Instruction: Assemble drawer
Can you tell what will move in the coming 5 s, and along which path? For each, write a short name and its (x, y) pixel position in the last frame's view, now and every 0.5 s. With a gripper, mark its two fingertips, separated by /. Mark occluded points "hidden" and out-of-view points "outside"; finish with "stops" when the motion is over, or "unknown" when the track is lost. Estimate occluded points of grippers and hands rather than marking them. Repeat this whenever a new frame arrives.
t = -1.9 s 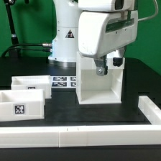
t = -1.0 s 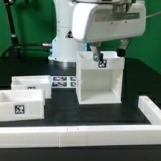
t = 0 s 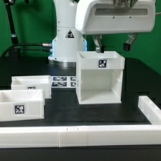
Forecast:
white drawer housing: (100, 77) (100, 77) (100, 77) (101, 78) (101, 81) (102, 88) (106, 96) (105, 97) (101, 97) (106, 95) (115, 95)
gripper: (103, 52)/(125, 50) (105, 54)/(128, 52) (108, 61)/(130, 59) (116, 61)/(123, 60) (118, 61)/(120, 61) (117, 63)/(118, 63) (126, 74)/(128, 74) (129, 75)/(131, 75) (126, 79)/(128, 79) (129, 78)/(131, 78) (132, 81)/(133, 81)

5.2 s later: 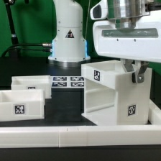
white drawer housing: (117, 96) (125, 97) (132, 98) (134, 99) (136, 100) stops
gripper: (134, 80)/(136, 81) (138, 82)/(139, 83) (141, 84)/(142, 85) (145, 88)/(146, 89) (145, 88)/(147, 90) (140, 84)/(155, 95) (124, 61)/(145, 65) (115, 60)/(141, 62) (84, 60)/(114, 59) (73, 66)/(102, 62) (59, 68)/(88, 64)

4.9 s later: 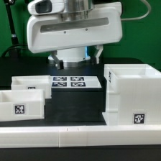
white drawer with knob: (21, 105) (21, 105) (21, 105) (21, 105) (21, 105) (21, 105) (21, 105) (23, 105) (30, 104) (35, 101) (43, 104)
gripper: (64, 68)/(92, 64) (47, 81)/(75, 79) (38, 85)/(66, 83) (32, 88)/(60, 85) (28, 99)/(55, 96) (30, 105)/(56, 103) (37, 105)/(50, 104) (43, 104)/(44, 104) (47, 104)/(48, 103) (52, 100)/(54, 100) (54, 101)/(55, 101)

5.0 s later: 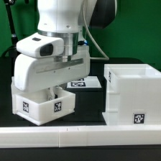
white drawer with knob: (43, 104) (50, 107) (63, 109) (68, 109) (75, 111) (83, 112) (91, 114) (94, 115) stops
gripper: (54, 101)/(55, 101) (53, 102)/(53, 102) (56, 103)/(57, 102) (59, 103)/(59, 103) (68, 106)/(68, 105) (75, 108)/(75, 107) (77, 110)/(76, 109) (81, 111)/(81, 110) (82, 112)/(82, 111) (84, 111)/(84, 111) (82, 111)/(82, 111)

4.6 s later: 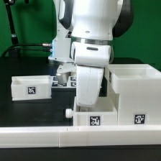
gripper: (83, 112)/(83, 111) (81, 111)/(81, 111) (80, 111)/(80, 111) (81, 111)/(80, 110) (81, 111)/(81, 110) (81, 111)/(81, 110) (84, 111)/(83, 110) (83, 111)/(83, 106) (79, 97)/(78, 86) (63, 87)/(64, 76) (53, 104)/(52, 91)

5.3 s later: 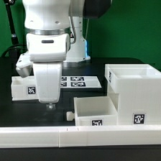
white drawer with knob: (96, 116) (96, 116) (98, 116) (107, 116) (124, 115) (129, 115) stops
gripper: (51, 107)/(51, 94) (54, 114)/(54, 98) (57, 114)/(56, 99) (72, 115)/(71, 99) (89, 113)/(88, 98) (95, 113)/(94, 97) (76, 103)/(78, 89) (65, 92)/(69, 80) (59, 91)/(66, 79) (39, 77)/(57, 69) (37, 77)/(60, 71)

